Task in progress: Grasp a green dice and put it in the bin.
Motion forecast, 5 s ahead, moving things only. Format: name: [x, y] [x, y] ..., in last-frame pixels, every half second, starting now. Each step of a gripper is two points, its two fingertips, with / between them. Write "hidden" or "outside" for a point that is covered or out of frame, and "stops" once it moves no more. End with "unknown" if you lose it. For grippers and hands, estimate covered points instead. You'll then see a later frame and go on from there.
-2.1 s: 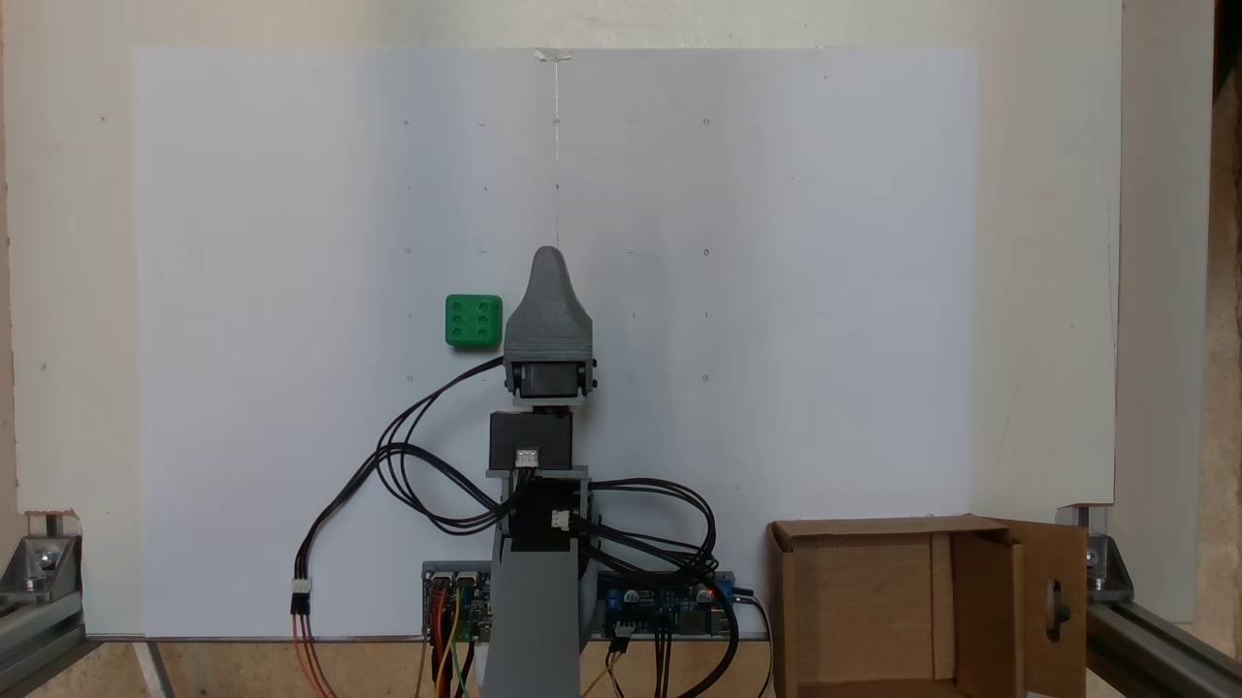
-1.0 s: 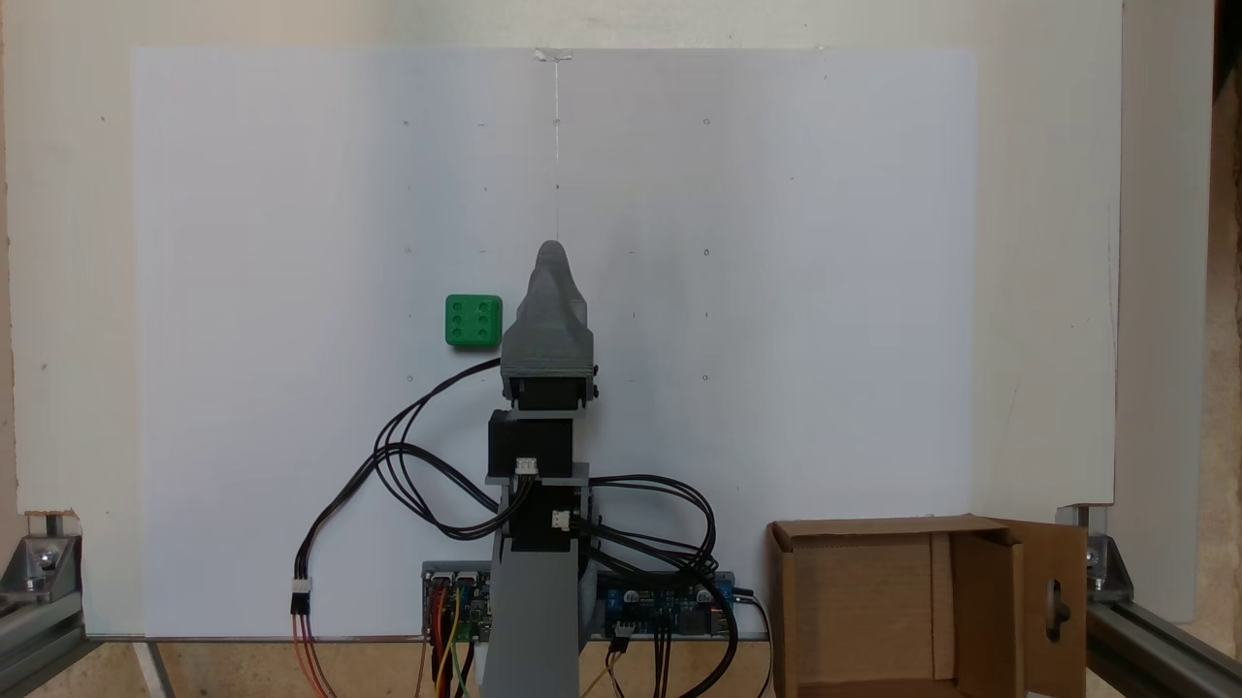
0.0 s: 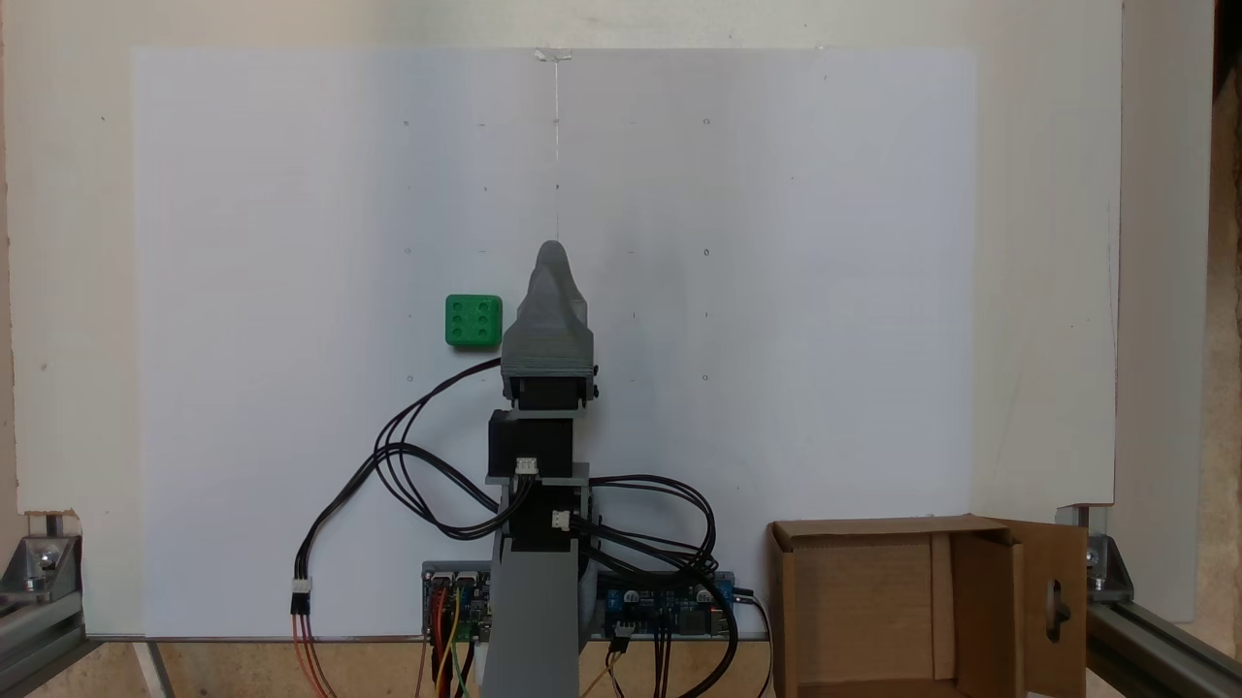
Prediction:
grey robot gripper: [551, 242]/[549, 258] [555, 212]/[555, 225] [536, 193]/[537, 210] [491, 243]/[491, 268] [474, 290]/[469, 336] [474, 279]/[464, 350] [473, 266]/[463, 349] stops

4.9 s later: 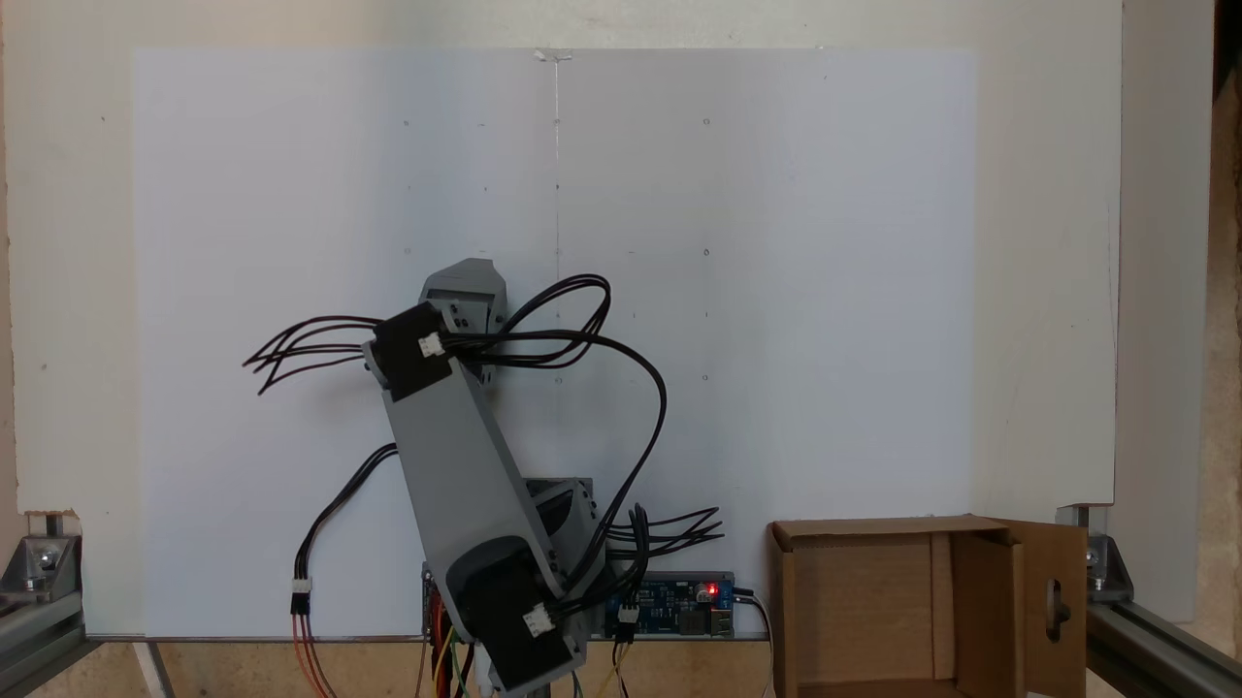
green dice: hidden hidden hidden hidden hidden hidden [716, 353] [846, 515] [895, 603] [906, 603] [906, 603]
grey robot gripper: [479, 264]/[468, 351] [487, 269]/[473, 351] [487, 266]/[473, 349] [481, 295]/[475, 347] [498, 288]/[487, 340] [574, 263]/[550, 313] [742, 334]/[697, 372] [878, 510]/[819, 522] [930, 607]/[866, 601] [970, 597]/[867, 599] [858, 225]/[784, 310]

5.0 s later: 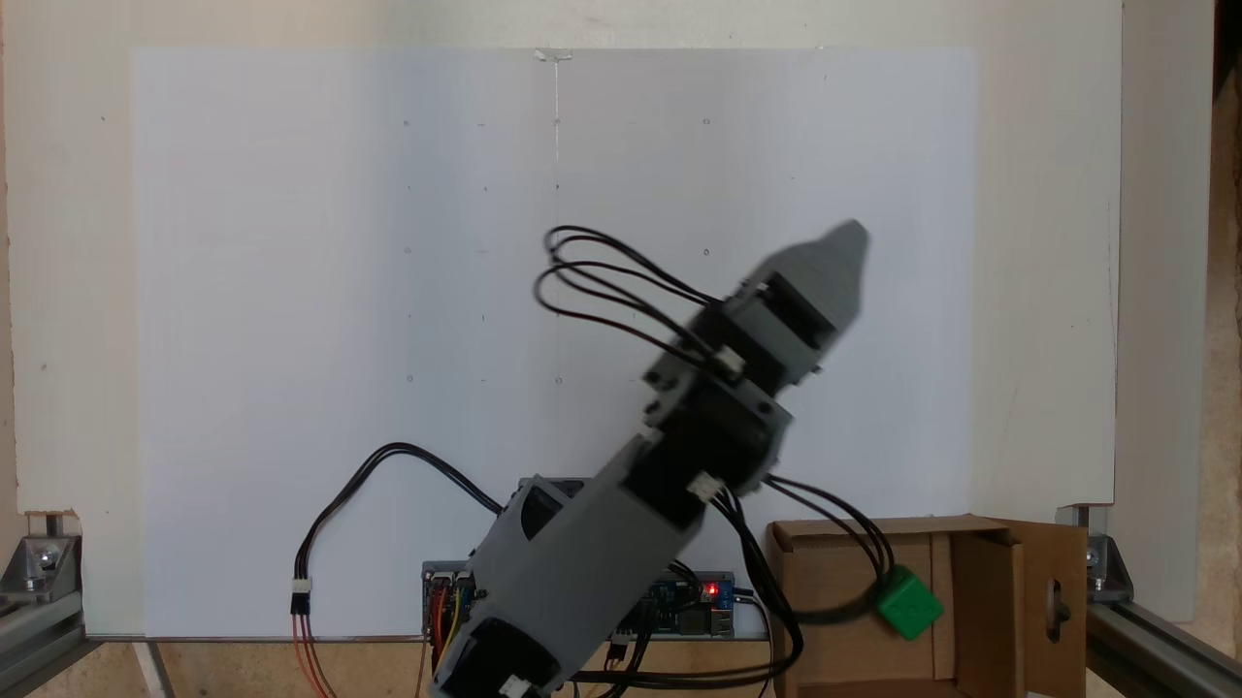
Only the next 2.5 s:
grey robot gripper: [858, 225]/[784, 310] [574, 207]/[572, 231] [522, 171]/[524, 188] [554, 208]/[553, 223] [565, 232]/[563, 247] [563, 244]/[561, 260]

